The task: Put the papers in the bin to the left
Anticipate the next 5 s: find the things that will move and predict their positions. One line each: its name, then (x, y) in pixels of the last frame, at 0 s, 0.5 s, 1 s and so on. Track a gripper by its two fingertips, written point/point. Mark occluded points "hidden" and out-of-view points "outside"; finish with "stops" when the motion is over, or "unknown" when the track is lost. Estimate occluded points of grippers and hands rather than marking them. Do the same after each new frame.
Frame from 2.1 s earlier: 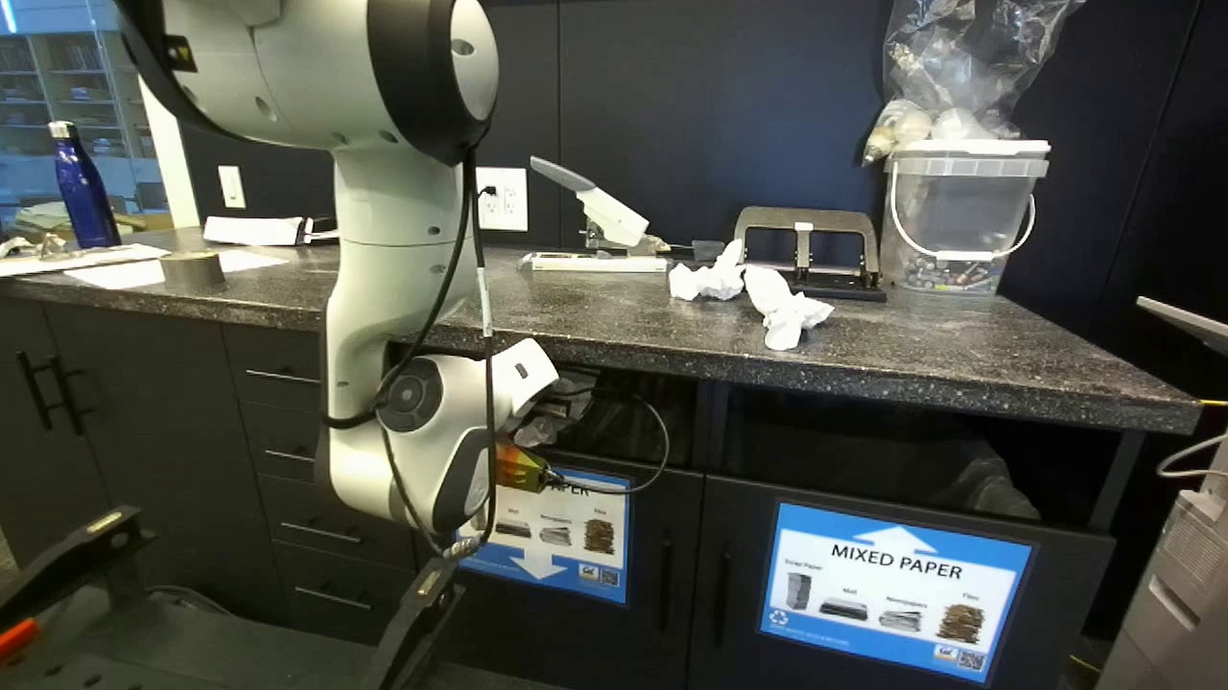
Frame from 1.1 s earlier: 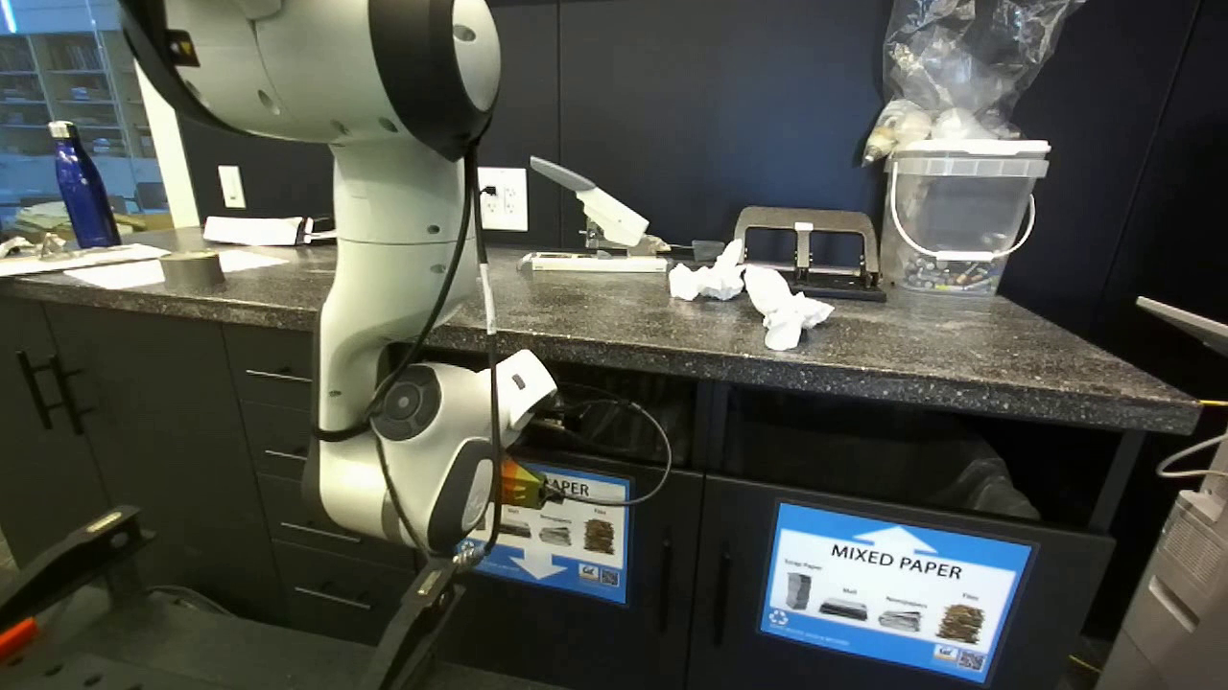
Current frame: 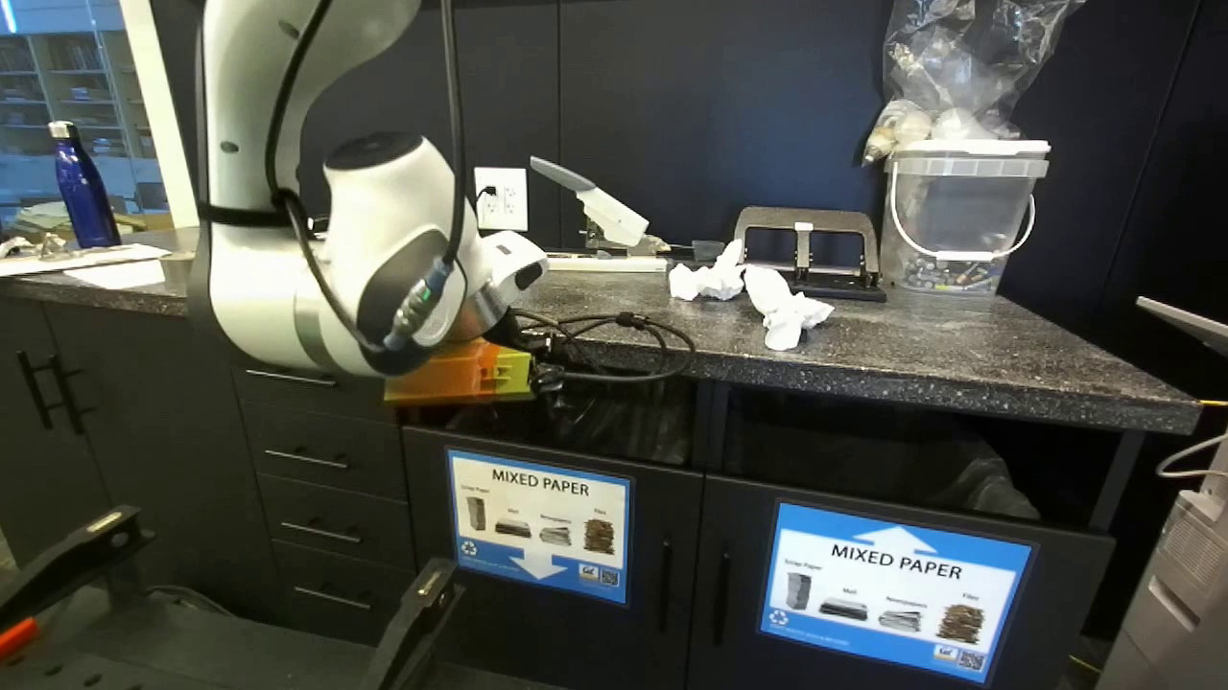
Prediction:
crumpled white paper: (708, 276) (708, 276) (708, 276) (708, 276) (708, 276) (708, 276) (704, 277) (699, 278) (695, 280) (686, 282) (676, 285)
gripper: (549, 393)/(483, 397) (593, 303)/(523, 313) (650, 181)/(587, 193) (696, 192)/(639, 202) (724, 238)/(670, 245) (736, 265)/(683, 268) (742, 284)/(688, 285) (729, 294)/(693, 294) (708, 299)/(703, 299) (700, 303)/(693, 303) (690, 308)/(683, 308)

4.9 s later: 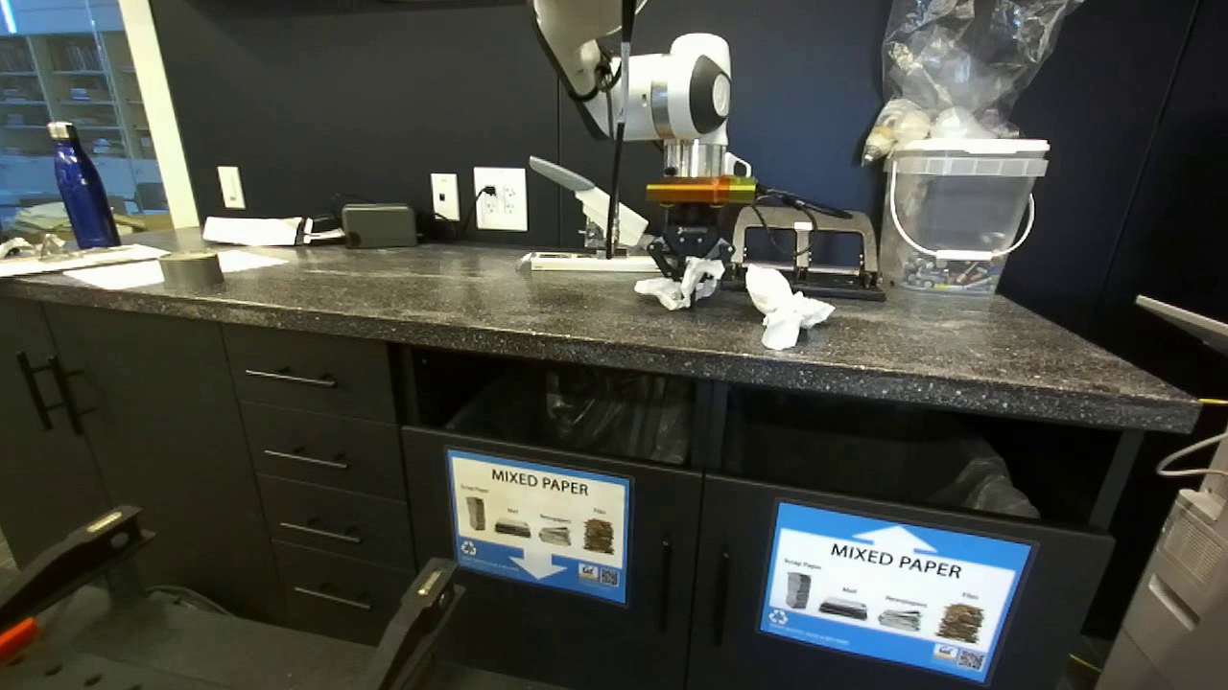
crumpled white paper: (681, 284) (663, 287) (657, 283) (666, 275) (723, 312) (794, 422) (810, 448) hidden hidden hidden hidden
gripper: (695, 306)/(689, 306) (676, 313)/(670, 313) (669, 313)/(662, 313) (679, 308)/(671, 307) (736, 347)/(725, 346) (809, 447)/(798, 446) (822, 462)/(814, 461) (855, 474)/(847, 471) (850, 462)/(844, 460) (842, 467)/(837, 465) (836, 471)/(823, 466)

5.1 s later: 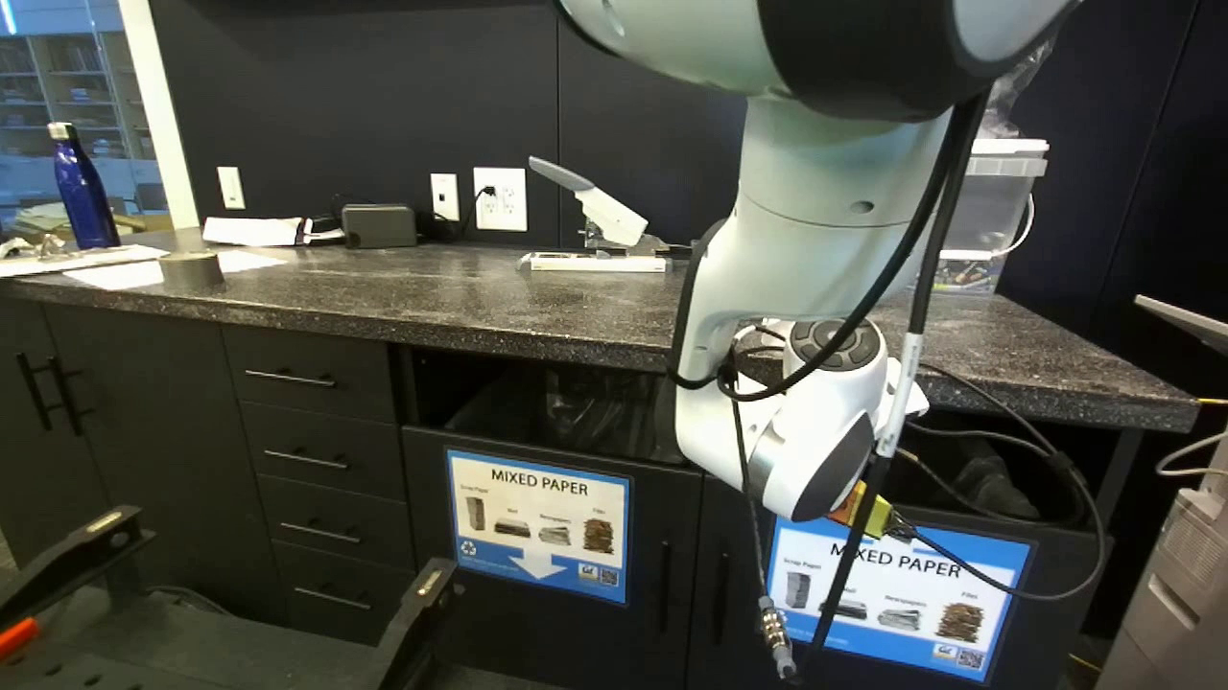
gripper: (839, 472)/(820, 465) (859, 474)/(801, 459) (843, 464)/(773, 459) (814, 415)/(740, 421) (762, 347)/(682, 360) (766, 191)/(689, 220) (801, 192)/(727, 216) (823, 239)/(752, 251) (830, 276)/(760, 277) (840, 288)/(773, 287) (838, 310)/(773, 308)

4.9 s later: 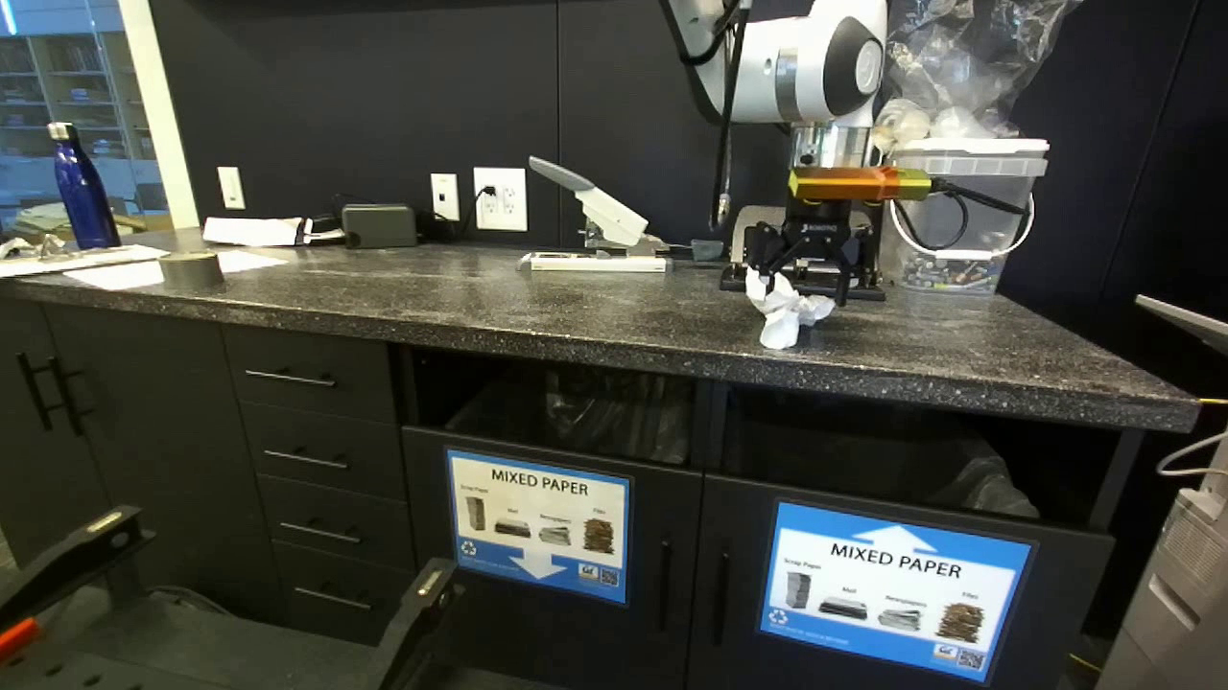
crumpled white paper: (785, 309) (778, 309) (776, 305) (783, 297) (796, 292) (796, 302) (795, 383) (785, 464) (789, 490) (813, 484) (819, 479)
gripper: (841, 304)/(775, 304) (827, 321)/(763, 318) (807, 330)/(774, 328) (800, 324)/(794, 324) (813, 321)/(807, 321) (816, 331)/(810, 332) (811, 413)/(803, 414) (795, 486)/(788, 486) (798, 505)/(791, 505) (820, 473)/(814, 473) (823, 471)/(817, 470)

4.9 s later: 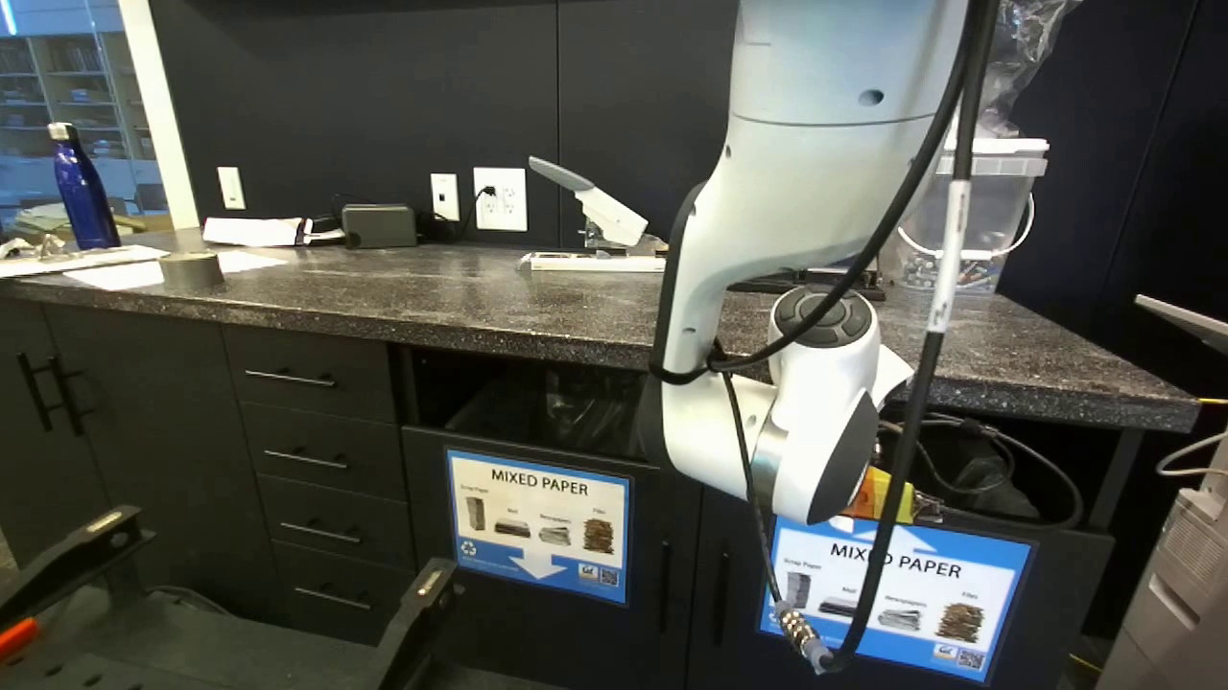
gripper: (823, 469)/(817, 468) (823, 459)/(817, 458) (824, 459)/(819, 458) (820, 463)/(815, 461) (825, 468)/(799, 459) (837, 473)/(778, 454) (834, 458)/(769, 450) (842, 440)/(777, 442) (855, 441)/(784, 448) (844, 439)/(766, 449) (765, 434)/(674, 431)

